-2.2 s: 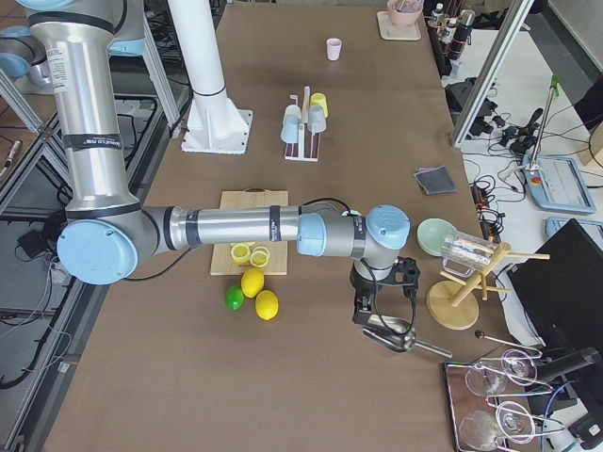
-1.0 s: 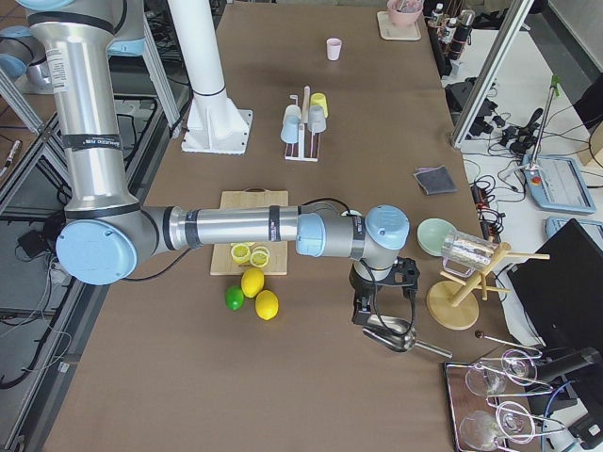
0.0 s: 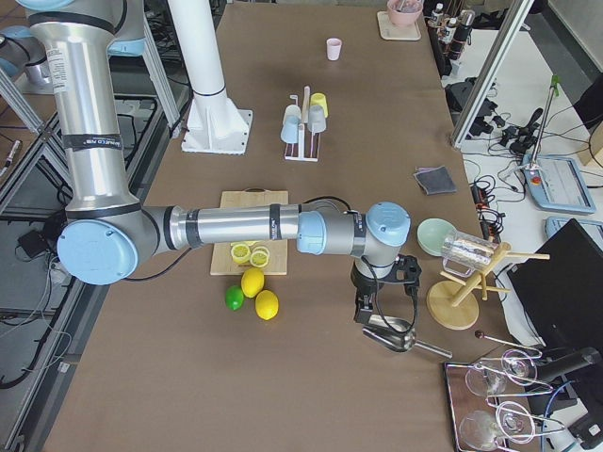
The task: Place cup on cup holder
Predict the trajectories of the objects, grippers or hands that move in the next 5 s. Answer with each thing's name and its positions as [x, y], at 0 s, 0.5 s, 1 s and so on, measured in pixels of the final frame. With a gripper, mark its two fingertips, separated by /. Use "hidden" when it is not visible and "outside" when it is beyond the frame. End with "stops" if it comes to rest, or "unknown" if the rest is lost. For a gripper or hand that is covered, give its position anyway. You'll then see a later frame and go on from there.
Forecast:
robot's left gripper: outside outside/[345, 7] [355, 11]/[343, 22] [345, 33]/[330, 40] [346, 41]/[329, 42] [346, 47]/[330, 44] [340, 52]/[324, 49] stops
robot's right gripper: [359, 287]/[358, 318] [358, 288]/[358, 319] [359, 292]/[358, 325] [363, 286]/[363, 318] [371, 252]/[377, 278] [371, 226]/[380, 248] [367, 209]/[379, 228] [363, 196]/[376, 214] [355, 194]/[374, 210] [358, 190]/[380, 203] [351, 195]/[373, 207]

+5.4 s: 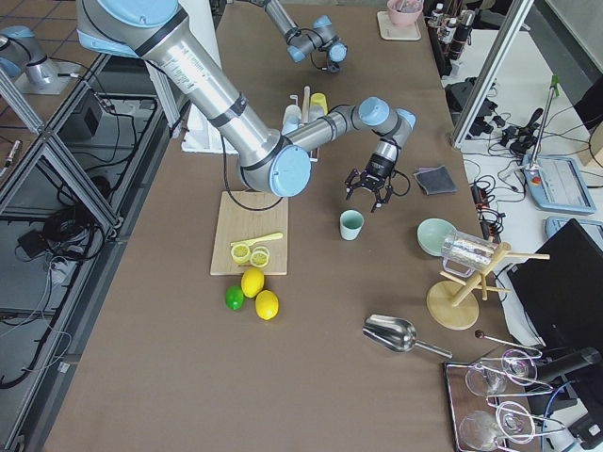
pink cup: hidden hidden hidden hidden hidden [365, 19] [362, 24] [358, 30] [348, 32] [329, 40] [311, 47]
mint green cup: [351, 225] [351, 225] [352, 226] [352, 227] [352, 227] [352, 227] [352, 227] [352, 227] [351, 227] [358, 216] [366, 204]
robot's left gripper: [339, 49]/[324, 48] [341, 49]/[326, 49] [342, 45]/[330, 46] [351, 33]/[339, 35] [363, 19]/[350, 24] [370, 15]/[358, 23] [372, 24]/[360, 32] [365, 36]/[352, 42] [356, 40]/[342, 44] [340, 39]/[324, 42] [318, 46]/[300, 48]
robot's right gripper: [347, 201]/[370, 213] [348, 208]/[371, 218] [347, 213]/[370, 224] [345, 215]/[368, 227] [343, 217]/[365, 230] [342, 215]/[364, 229] [341, 217]/[363, 230] [339, 217]/[361, 231] [339, 220]/[360, 232] [344, 219]/[362, 228] [354, 204]/[373, 211]

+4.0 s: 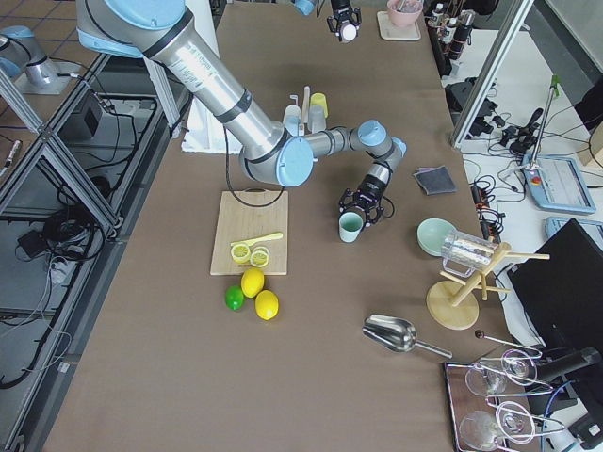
pink cup: [348, 32] [329, 40] [311, 47] [299, 63] [294, 80] [290, 86] [292, 102] stops
mint green cup: [351, 227] [358, 216] [366, 204] [375, 190] [383, 173] [385, 156] hidden hidden hidden hidden [331, 94]
robot's left gripper: [356, 40]/[342, 44] [340, 39]/[324, 42] [318, 46]/[300, 48] [308, 70]/[291, 73] [300, 86]/[284, 88] [298, 91]/[282, 92] [301, 89]/[280, 92] [306, 79]/[284, 81] [325, 57]/[303, 60] [358, 54]/[340, 62] [364, 40]/[352, 53]
robot's right gripper: [339, 220]/[360, 232] [344, 219]/[362, 228] [354, 204]/[373, 211] [365, 186]/[384, 193] [377, 170]/[395, 179] [379, 150]/[396, 160] [381, 133]/[397, 143] [379, 116]/[396, 124] [361, 104]/[377, 111] [333, 95]/[348, 102] [320, 99]/[336, 104]

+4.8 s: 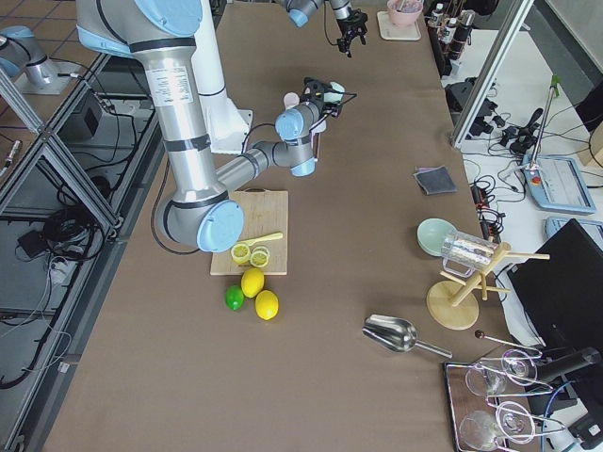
mint green cup: [333, 93] [328, 96] [323, 99] [319, 103] [316, 105] [313, 110] [310, 121] [307, 133] stops
robot's left gripper: [364, 47]/[351, 59] [364, 23]/[355, 37] [353, 6]/[350, 18] outside outside outside stops
robot's right gripper: [323, 97]/[338, 103] [317, 105]/[333, 109] [313, 106]/[328, 109] [310, 107]/[325, 111] [308, 109]/[323, 112] [303, 112]/[318, 115] [302, 115]/[317, 119] [298, 116]/[318, 121] [298, 116]/[319, 121] [300, 116]/[323, 120] [300, 133]/[323, 138]

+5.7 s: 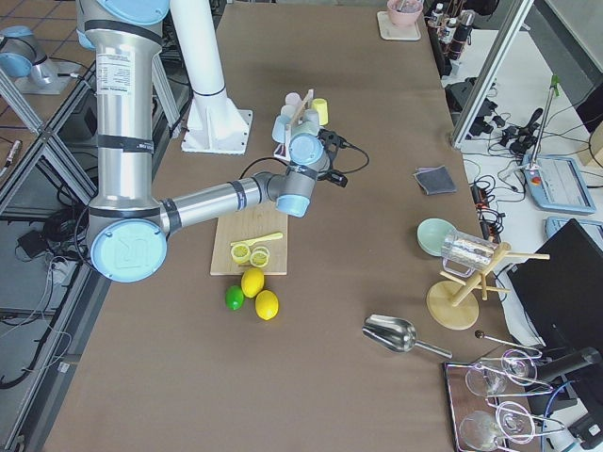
robot's right gripper: [317, 172]/[340, 183] [333, 210]/[351, 229] [333, 261]/[340, 290] [320, 294]/[315, 327] [326, 295]/[321, 328] [331, 294]/[328, 328] [333, 295]/[331, 329] [341, 290]/[341, 324] [345, 289]/[346, 323] stops

